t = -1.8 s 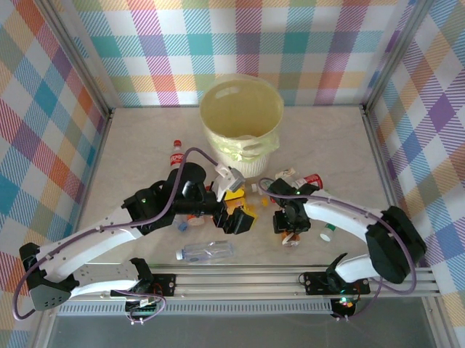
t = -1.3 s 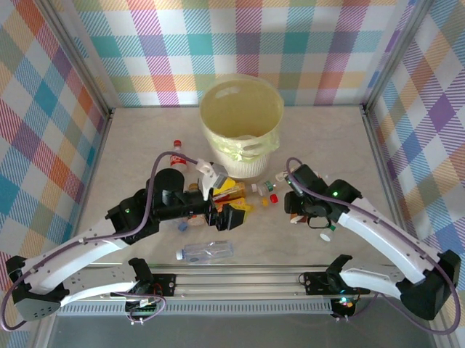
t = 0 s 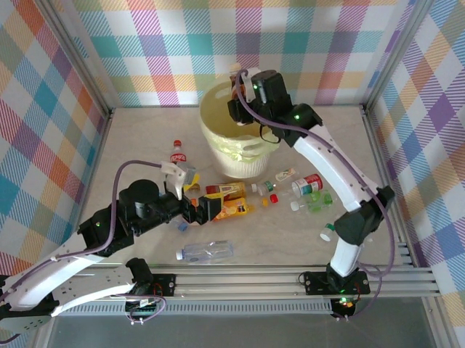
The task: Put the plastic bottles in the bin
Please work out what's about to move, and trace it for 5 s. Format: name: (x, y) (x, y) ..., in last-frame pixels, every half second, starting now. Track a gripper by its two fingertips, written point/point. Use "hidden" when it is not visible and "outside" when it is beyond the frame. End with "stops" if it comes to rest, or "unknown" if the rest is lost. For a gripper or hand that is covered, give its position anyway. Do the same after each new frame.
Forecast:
brown coffee bottle: (240, 94) (245, 105) (242, 115) (238, 130) hidden hidden hidden hidden hidden hidden hidden
orange-label bottle with brown cap: (195, 205) (195, 205) (195, 205) (195, 205) (195, 205) (195, 205) (195, 205) (195, 205) (195, 205) (193, 199) (188, 182)
robot's left gripper: (200, 178)/(223, 195) (188, 176)/(214, 192) (186, 174)/(213, 190) (184, 175)/(211, 190) (177, 181)/(205, 193) (173, 193)/(203, 197) (179, 204)/(202, 203) (183, 209)/(202, 208) (186, 211)/(204, 211) (188, 214)/(203, 214) (186, 206)/(199, 204)
robot's right gripper: (234, 103)/(249, 99) (237, 114)/(250, 111) (235, 123)/(250, 119) (233, 119)/(252, 114) (243, 116)/(263, 109) (257, 169)/(274, 159) (261, 203)/(275, 193) stops

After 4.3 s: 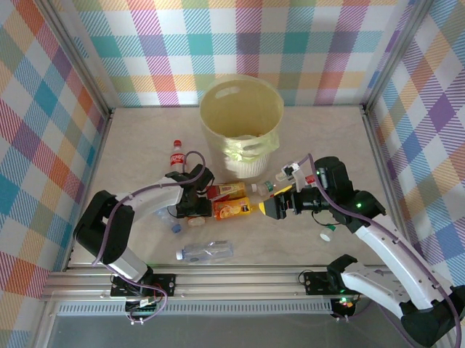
orange-label bottle with brown cap: (195, 205) (190, 189) (184, 172) (186, 135) (217, 98) (237, 92) (242, 105) (246, 116) (249, 125) (252, 134) (254, 139)
robot's left gripper: (188, 214)/(204, 214) (188, 211)/(202, 209) (179, 196)/(193, 193) (181, 149)/(196, 146) (212, 112)/(226, 109) (234, 105)/(245, 102) (240, 119)/(252, 116) (239, 123)/(255, 119) (240, 116)/(261, 113) (250, 98)/(273, 106) (238, 149)/(255, 169)
robot's right gripper: (260, 205)/(274, 196) (260, 205)/(274, 196) (266, 202)/(278, 189) (277, 197)/(288, 177) (284, 185)/(298, 163) (292, 175)/(310, 158) (289, 175)/(307, 160) (286, 174)/(306, 161) (288, 174)/(310, 165) (297, 175)/(323, 175) (304, 181)/(328, 190)

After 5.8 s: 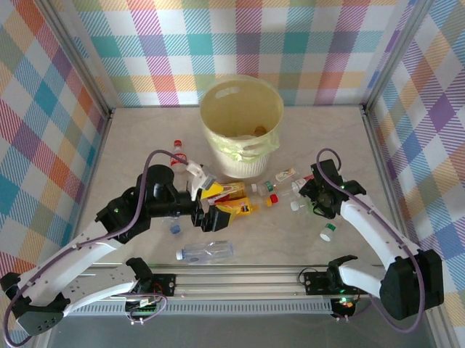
lime-green label bottle: (314, 202) (314, 202) (315, 201) (319, 195) (326, 185) (331, 159) (306, 115) (261, 93) (247, 112) (242, 125) (237, 136)
robot's left gripper: (223, 190)/(235, 213) (226, 194)/(235, 218) (224, 191)/(235, 214) (224, 190)/(235, 214) (222, 187)/(235, 210) (216, 176)/(234, 193) (207, 166)/(229, 177) (193, 163)/(217, 172) (180, 160)/(206, 168) (174, 163)/(201, 169) (178, 169)/(205, 180)
robot's right gripper: (307, 192)/(324, 206) (310, 192)/(324, 208) (307, 191)/(321, 206) (307, 192)/(320, 204) (317, 179)/(328, 189) (321, 154)/(335, 160) (296, 111)/(312, 111) (251, 95)/(267, 91) (237, 116)/(252, 112) (235, 120)/(253, 115) (236, 113)/(256, 106)

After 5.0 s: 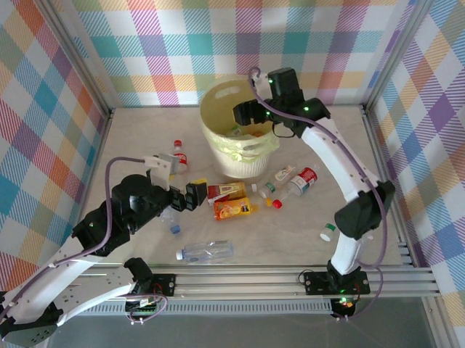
clear unlabelled bottle: (206, 252) (206, 252) (206, 252) (206, 252) (206, 254) (206, 256) (214, 244) (228, 204) (246, 152) (252, 112) (257, 96)
robot's left gripper: (178, 169)/(205, 180) (191, 187)/(215, 204) (198, 206)/(219, 223) (206, 224)/(225, 243) (208, 237)/(224, 258) (214, 242)/(226, 258) (220, 235)/(228, 244) (241, 199)/(251, 207) (248, 134)/(258, 137) (244, 87)/(254, 86) (252, 70)/(263, 72)
robot's right gripper: (236, 112)/(257, 105) (253, 135)/(275, 125) (273, 190)/(289, 176) (279, 204)/(296, 193) (282, 208)/(298, 196) (281, 210)/(298, 198) (281, 209)/(298, 198) (283, 202)/(301, 191) (291, 193)/(311, 181) (293, 191)/(311, 178) (293, 190)/(311, 176)

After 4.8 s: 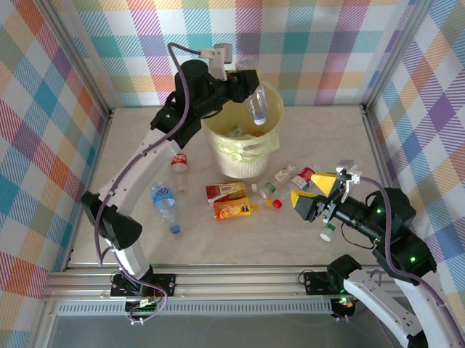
clear unlabelled bottle: (253, 91) (262, 105) (256, 116) (243, 132) stops
robot's left gripper: (246, 72)/(257, 73) (261, 86)/(271, 90) (260, 109)/(272, 113) (256, 106)/(277, 114) (255, 93)/(277, 102) (248, 119)/(262, 137) (242, 183)/(250, 204) (244, 198)/(252, 221) (245, 195)/(256, 214) stops
robot's right gripper: (292, 190)/(310, 176) (295, 190)/(314, 177) (296, 189)/(317, 179) (297, 186)/(320, 178) (297, 186)/(320, 179) (300, 183)/(326, 184) (313, 185)/(338, 194) (333, 194)/(356, 208) (330, 201)/(351, 216) (328, 199)/(345, 212) (328, 200)/(342, 211)

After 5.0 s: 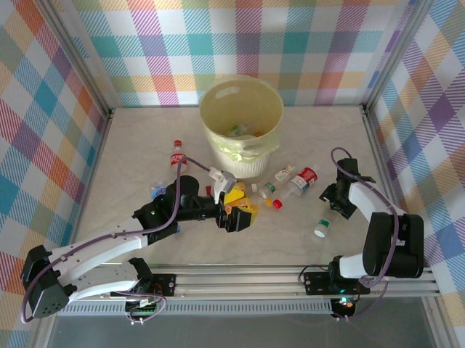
clear bottle with green neck band: (331, 215) (331, 209) (335, 190) (328, 160) (301, 136) (274, 111) (258, 107) (245, 123) (244, 135) stops
robot's left gripper: (244, 195)/(256, 213) (244, 195)/(256, 213) (240, 192)/(255, 209) (234, 186)/(250, 205) (232, 183)/(249, 201) (229, 180)/(247, 197) (229, 178)/(248, 195) (231, 181)/(250, 197) (228, 182)/(248, 199) (220, 184)/(241, 204) (224, 196)/(241, 217)
robot's right gripper: (328, 200)/(342, 211) (329, 197)/(340, 206) (336, 172)/(348, 181) (329, 137)/(341, 144) (294, 97)/(308, 97) (260, 80)/(275, 77) (248, 93)/(262, 89) (244, 103)/(262, 98) (246, 106)/(271, 98) (266, 144)/(291, 136) (273, 183)/(293, 174)

